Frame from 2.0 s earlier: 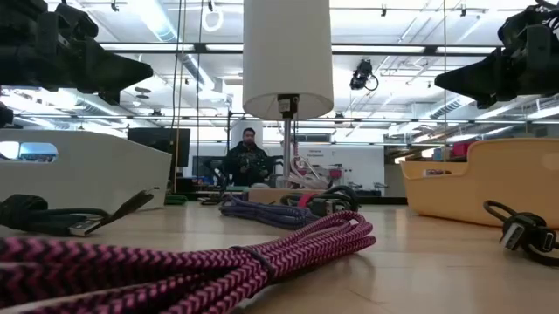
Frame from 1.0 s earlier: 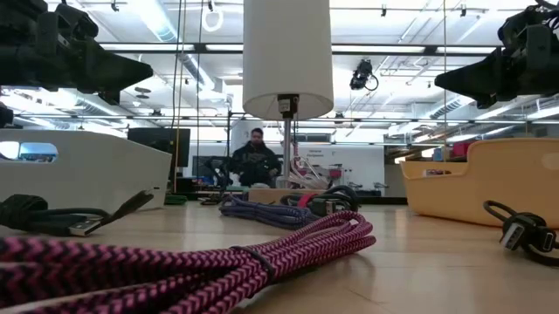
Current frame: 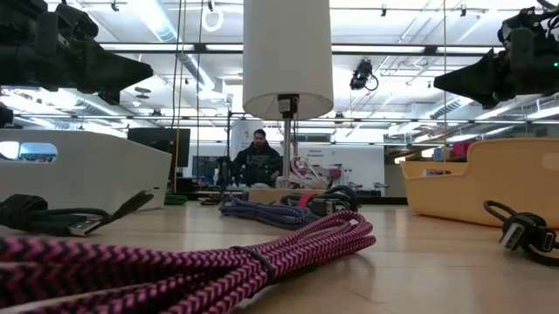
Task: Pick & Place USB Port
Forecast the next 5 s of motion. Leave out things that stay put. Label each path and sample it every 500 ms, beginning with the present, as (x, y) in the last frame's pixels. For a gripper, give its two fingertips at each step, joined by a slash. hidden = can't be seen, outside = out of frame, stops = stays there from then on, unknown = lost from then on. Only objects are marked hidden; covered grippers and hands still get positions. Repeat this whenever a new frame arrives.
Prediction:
robot's right gripper: (433, 83)/(433, 85) (433, 87)/(433, 86) (435, 62)/(435, 65) outside/(446, 2) (422, 5)/(432, 7) (415, 82)/(433, 74) (413, 150)/(428, 145) (410, 186)/(428, 186) (414, 199)/(433, 199) (417, 208)/(436, 208) (422, 213)/(426, 213)

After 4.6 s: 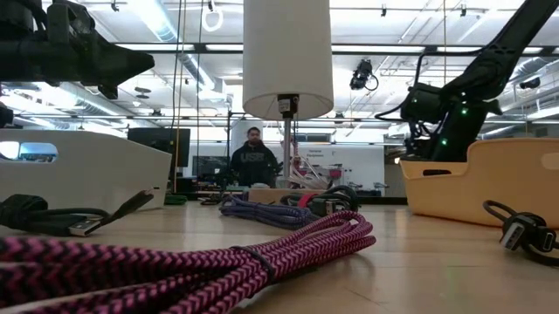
black USB cable: hidden (426, 201) hidden (430, 62) (462, 50) (487, 65) (489, 72) hidden hidden hidden hidden
robot's right gripper: (415, 210)/(434, 210) (422, 212)/(423, 211) (400, 141)/(401, 141) (424, 57)/(424, 58) (460, 51)/(459, 53) (482, 79)/(482, 80) (478, 80)/(477, 81) (471, 83)/(471, 86) (469, 80)/(468, 85) (485, 66)/(473, 87) outside

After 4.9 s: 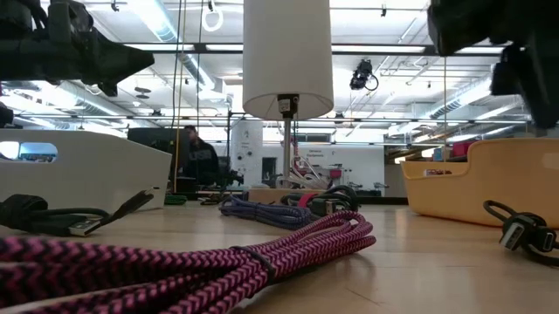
green braided cable: hidden hidden hidden hidden hidden (535, 2) (437, 8) (351, 5) hidden hidden hidden
robot's left gripper: (154, 61)/(152, 58) (152, 58)/(150, 54) (152, 59)/(150, 55) (152, 59)/(150, 55) (152, 59)/(150, 54) (151, 48)/(149, 43) outside outside outside outside outside
robot's right gripper: outside outside outside outside outside outside (406, 18)/(406, 18) outside outside outside outside

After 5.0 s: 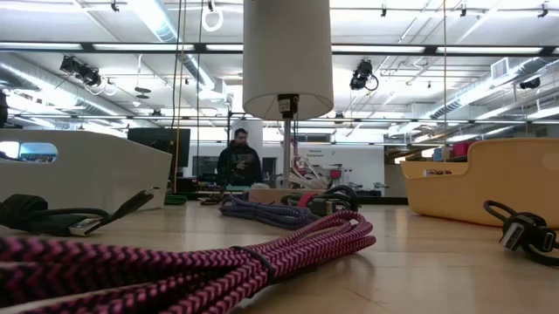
green braided cable: hidden (310, 1) (306, 2) (250, 16) (149, 72) hidden hidden hidden hidden hidden hidden
robot's left gripper: outside outside outside outside (163, 71)/(163, 70) (119, 132)/(120, 131) (125, 134)/(129, 134) (136, 122)/(142, 127) (143, 157)/(155, 155) (160, 184)/(174, 180) (156, 186)/(170, 182)

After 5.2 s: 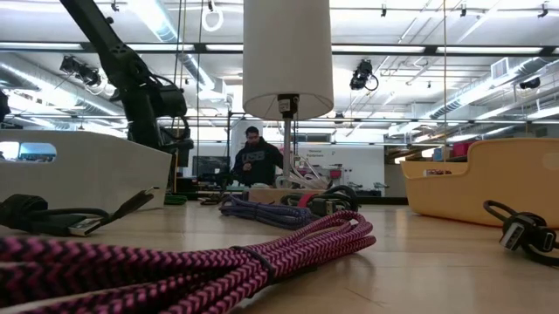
dark purple braided cable: hidden hidden hidden hidden (179, 160) (156, 108) (100, 76) (67, 77) (63, 103) (21, 147) (13, 155)
robot's left gripper: (155, 189)/(169, 186) (155, 195)/(170, 192) (171, 204)/(185, 200) (174, 201)/(175, 201) (184, 150)/(185, 150) (152, 102)/(152, 101) (82, 65)/(83, 64) (38, 78)/(39, 78) (45, 93)/(45, 93) (58, 92)/(59, 91) (79, 90)/(81, 91)

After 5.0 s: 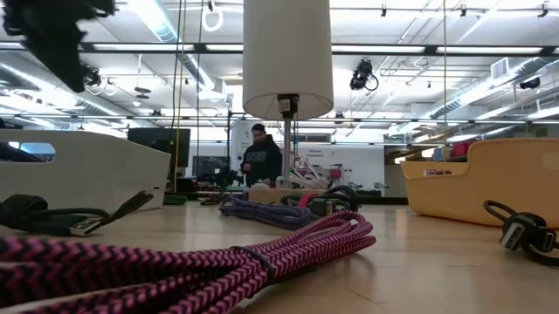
dark purple braided cable: (13, 155) (13, 155) (13, 155) (13, 155) (13, 155) (4, 141) (2, 154) stops
white plastic bin: (74, 172) (74, 172) (74, 172) (74, 172) (74, 172) (66, 165) (60, 173) stops
robot's left gripper: (79, 90)/(81, 91) (126, 119)/(128, 120) (140, 156)/(142, 156) (151, 165)/(160, 163) (148, 197)/(156, 198) (156, 202)/(157, 202) (175, 182)/(175, 182) (171, 183)/(174, 183) (187, 181)/(192, 181) (186, 187)/(191, 188) (183, 204)/(187, 207)

